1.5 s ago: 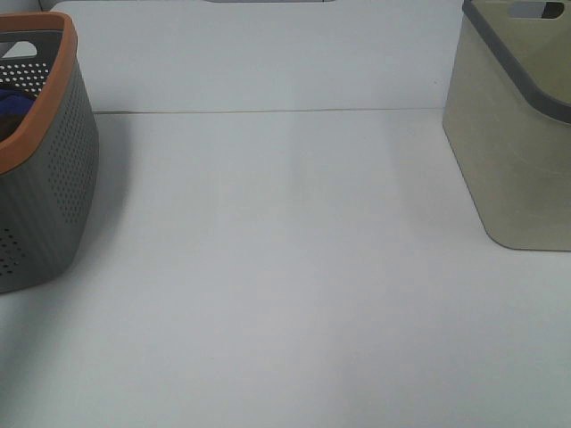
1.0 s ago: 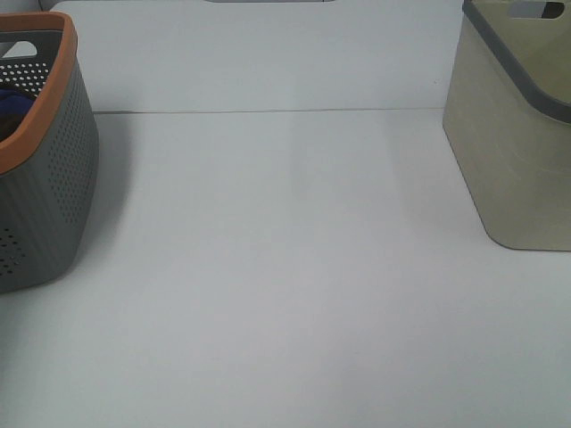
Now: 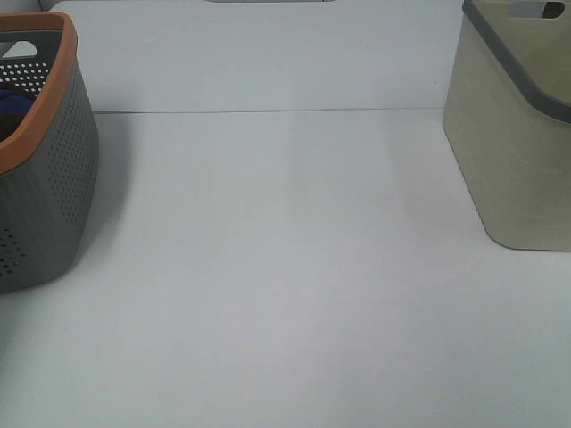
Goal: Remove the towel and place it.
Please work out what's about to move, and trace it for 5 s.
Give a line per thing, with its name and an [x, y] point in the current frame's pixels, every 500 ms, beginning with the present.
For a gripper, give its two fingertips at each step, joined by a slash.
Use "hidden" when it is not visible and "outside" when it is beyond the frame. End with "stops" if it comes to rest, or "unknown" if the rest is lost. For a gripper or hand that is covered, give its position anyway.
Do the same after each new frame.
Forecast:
brown towel: [7, 128] [7, 128] [7, 128] [7, 128] [7, 127] [5, 126] [3, 125] [11, 98] [61, 72] [182, 106] [284, 136]

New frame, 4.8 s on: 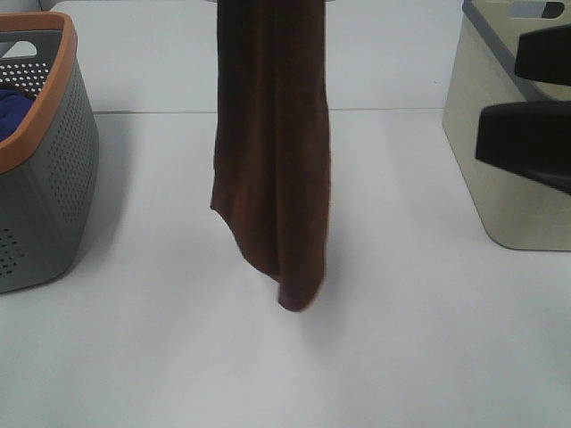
brown towel: [273, 134] [301, 140] [329, 147] [346, 155] [345, 161] [345, 163] [337, 163] [326, 164] [319, 164] stops
right gripper: [478, 136]/[517, 56] [444, 158]/[470, 93] [410, 180]/[424, 130] [353, 239]/[364, 188] [288, 321]/[308, 251] [283, 323]/[302, 259] [287, 322]/[304, 260] [288, 322]/[304, 261] [289, 320]/[304, 265] [302, 306]/[310, 279] [310, 297]/[313, 287]

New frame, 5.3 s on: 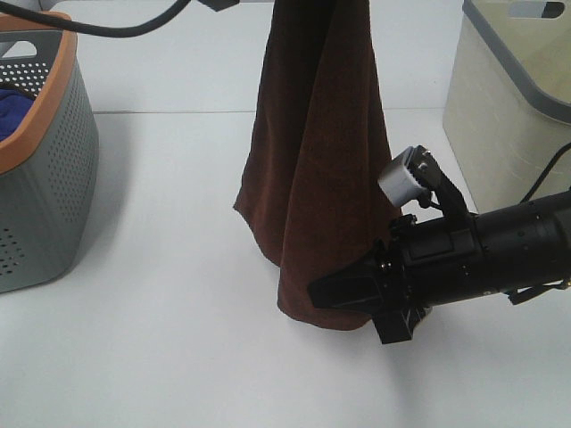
brown towel: [319, 167] [318, 165] [307, 154] [304, 128] [290, 93] [275, 59] [291, 67] [304, 123] [295, 186] [288, 215] [289, 228]
left gripper: outside outside outside outside outside outside outside [207, 116]/[214, 114] [186, 211]/[193, 208] [175, 249]/[182, 244] [177, 248]/[184, 236]
right gripper: [310, 295]/[313, 288] [315, 295]/[317, 288] [333, 262]/[335, 256] [387, 179]/[387, 172] [412, 70]/[411, 64] outside outside [392, 144]/[387, 139] [381, 221]/[376, 217] [382, 251]/[367, 249] [395, 249]/[362, 252]

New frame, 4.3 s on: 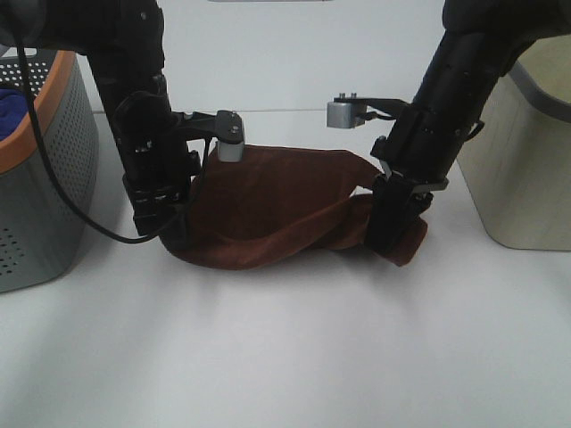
brown towel: [287, 209] [289, 222] [290, 235] [291, 244] stops
left gripper: [174, 250]/[181, 247] [176, 249]/[183, 240] [178, 248]/[185, 232] [179, 247]/[186, 227] outside outside outside outside outside outside outside
right gripper: [376, 251]/[369, 247] [389, 250]/[365, 251] [402, 248]/[360, 254] [410, 247]/[357, 257] outside outside outside outside outside outside outside

